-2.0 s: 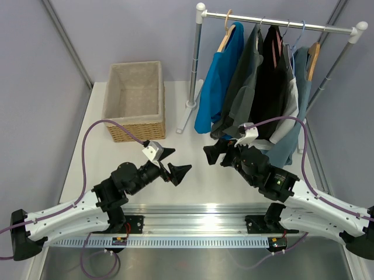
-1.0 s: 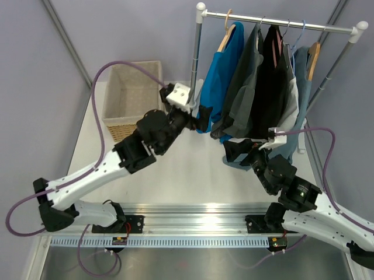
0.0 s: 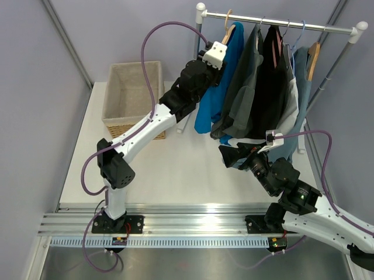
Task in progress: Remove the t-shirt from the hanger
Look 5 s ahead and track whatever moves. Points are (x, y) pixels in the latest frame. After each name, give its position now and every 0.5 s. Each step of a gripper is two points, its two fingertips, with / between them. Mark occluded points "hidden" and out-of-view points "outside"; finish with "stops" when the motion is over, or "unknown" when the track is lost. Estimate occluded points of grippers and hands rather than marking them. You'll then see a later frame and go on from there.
bright blue t-shirt: (220, 83) (221, 83) (221, 82) (219, 77) (205, 89) (183, 126) (179, 152) (178, 162) (179, 162) (182, 162) (189, 154)
peach plastic hanger: (224, 48) (231, 48) (231, 47) (225, 42) (206, 54) (187, 95) (185, 123) (186, 134) (187, 135) (194, 133) (212, 127)
dark grey t-shirt: (240, 90) (240, 90) (241, 90) (242, 91) (241, 92) (244, 85) stops
robot's left gripper: (210, 62)/(220, 67) (218, 64)/(222, 65) (217, 62)/(221, 63) (213, 55)/(217, 57) (197, 64)/(202, 66) (170, 113)/(174, 115) (166, 142)/(169, 145) (168, 147)/(171, 149) (168, 146)/(171, 149) (167, 144)/(176, 153) (170, 155)/(176, 165)
robot's right gripper: (220, 146)/(237, 143) (219, 146)/(236, 143) (219, 146)/(236, 143) (219, 146)/(236, 143) (219, 146)/(236, 143) (210, 140)/(223, 136) (187, 117)/(199, 111) (187, 113)/(193, 110) (187, 117)/(197, 113) (202, 118)/(202, 118) (225, 105)/(225, 105)

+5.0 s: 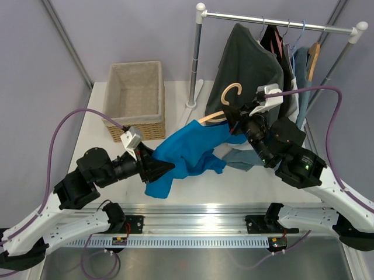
bright blue t-shirt: (190, 153) (193, 153) (199, 152) (209, 156) (214, 163) (221, 169) (219, 177) (219, 179) (215, 179) (204, 174) (201, 171)
peach plastic hanger: (213, 126) (222, 123) (233, 122) (228, 114) (223, 123) (212, 137) (196, 160) (190, 167) (185, 169) (177, 172) (162, 171)
robot's left gripper: (170, 157)/(175, 164) (160, 163)/(160, 163) (151, 158)/(152, 158) (158, 160)/(158, 160) (160, 161)/(161, 161) (162, 161)/(177, 169) (159, 132)/(173, 154) (178, 148)/(186, 166) (180, 156)/(186, 171) (181, 162)/(181, 164) (166, 158)/(167, 160)
robot's right gripper: (226, 105)/(226, 105) (238, 100)/(238, 100) (254, 103)/(254, 103) (244, 106)/(244, 106) (234, 111)/(234, 111) (218, 125)/(218, 125) (197, 149)/(197, 149) (191, 157)/(191, 157) (187, 157)/(187, 157) (183, 161)/(187, 151) (192, 155)/(205, 138)

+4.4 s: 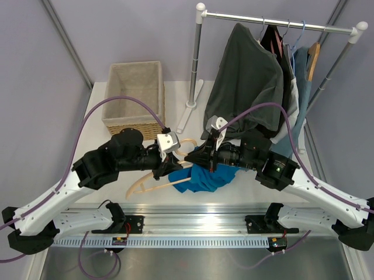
bright blue t-shirt: (205, 175) (202, 171) (199, 168) (199, 163) (198, 168) stops
peach plastic hanger: (180, 172) (165, 171) (149, 171) (140, 165) (144, 149) (177, 114) (189, 118) (181, 134) (167, 152) (164, 159) (161, 161)
robot's left gripper: (182, 164)/(183, 166) (169, 157)/(170, 159) (157, 161)/(158, 162) (145, 159)/(146, 160) (143, 143)/(145, 144) (178, 102)/(180, 103) (198, 89)/(200, 89) (179, 131)/(180, 132) (161, 148)/(162, 149) (164, 153)/(165, 155) (164, 151)/(168, 155)
robot's right gripper: (185, 157)/(185, 156) (190, 156)/(202, 138) (185, 157)/(194, 149) (205, 143)/(205, 143) (198, 149)/(212, 145) (218, 145)/(237, 140) (222, 150)/(240, 144) (212, 137)/(227, 126) (201, 134)/(214, 119) (191, 138)/(200, 123) (195, 137)/(195, 137)

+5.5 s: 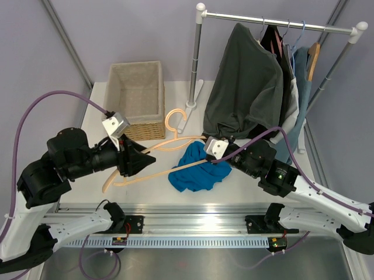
peach plastic hanger: (168, 155) (169, 155) (171, 152) (169, 150) (167, 150) (167, 151) (165, 148) (168, 121) (192, 95) (210, 68) (211, 50)
robot's left gripper: (151, 151)/(156, 159) (144, 157)/(147, 160) (135, 154)/(144, 163) (127, 150)/(140, 165) (131, 153)/(138, 162) (132, 157)/(135, 161) (132, 156)/(135, 159) (133, 134)/(137, 136) (171, 100)/(176, 102) (193, 73)/(198, 75) (191, 58)/(196, 60)
robot's right gripper: (202, 134)/(203, 134) (205, 133)/(205, 133) (205, 134)/(206, 133) (206, 135)/(206, 135) (204, 136)/(204, 135) (203, 137)/(203, 135) (196, 139)/(211, 119) (221, 118)/(247, 104) (251, 143)/(269, 128) (252, 161)/(265, 145) (252, 165)/(264, 148)

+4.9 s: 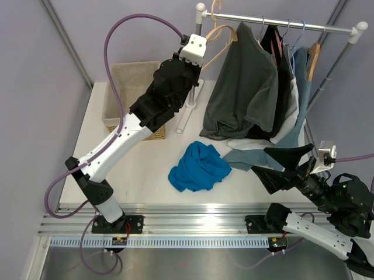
bright blue t-shirt: (199, 167) (199, 167) (199, 167) (199, 167) (199, 167) (198, 169) (187, 134) (138, 86) (129, 80) (135, 91) (136, 104)
peach plastic hanger: (210, 50) (213, 51) (215, 52) stops
robot's left gripper: (191, 59)/(196, 60) (197, 57)/(201, 59) (190, 63)/(212, 72) (166, 100)/(189, 110) (185, 152)/(203, 160) (198, 165)/(204, 167) (184, 138)/(186, 138) (126, 77)/(129, 76) (130, 65)/(132, 65) (123, 89)/(140, 87) (129, 74)/(152, 72)
robot's right gripper: (252, 165)/(264, 148) (254, 166)/(265, 149) (255, 166)/(266, 149) (249, 165)/(261, 148) (248, 165)/(260, 148) (248, 169)/(259, 150) (249, 170)/(260, 151) (253, 171)/(263, 151) (248, 175)/(256, 154) (250, 177)/(258, 155) (245, 162)/(256, 149)

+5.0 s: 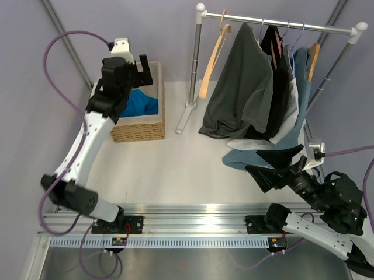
dark grey t-shirt: (241, 88) (241, 88) (241, 88) (241, 88) (241, 88) (240, 88) (239, 88) (238, 88) (238, 83) (238, 94) (237, 115)
white hanger with metal hook: (258, 48) (258, 48) (258, 48) (258, 48) (258, 48) (258, 48) (257, 48) (256, 46) (258, 40) (254, 61) (245, 94)
robot's left gripper: (126, 73)/(150, 71) (171, 127)/(192, 136) (173, 146)/(191, 160) (165, 145)/(184, 159) (158, 143)/(177, 155) stops
robot's right gripper: (246, 164)/(257, 150) (219, 149)/(238, 144) (211, 150)/(231, 146) (220, 124)/(244, 119) (258, 57)/(287, 59) (249, 64)/(272, 63) (256, 67)/(264, 66) (260, 64)/(260, 64) (261, 58)/(261, 58) (263, 63)/(263, 63) (251, 111)/(251, 111)

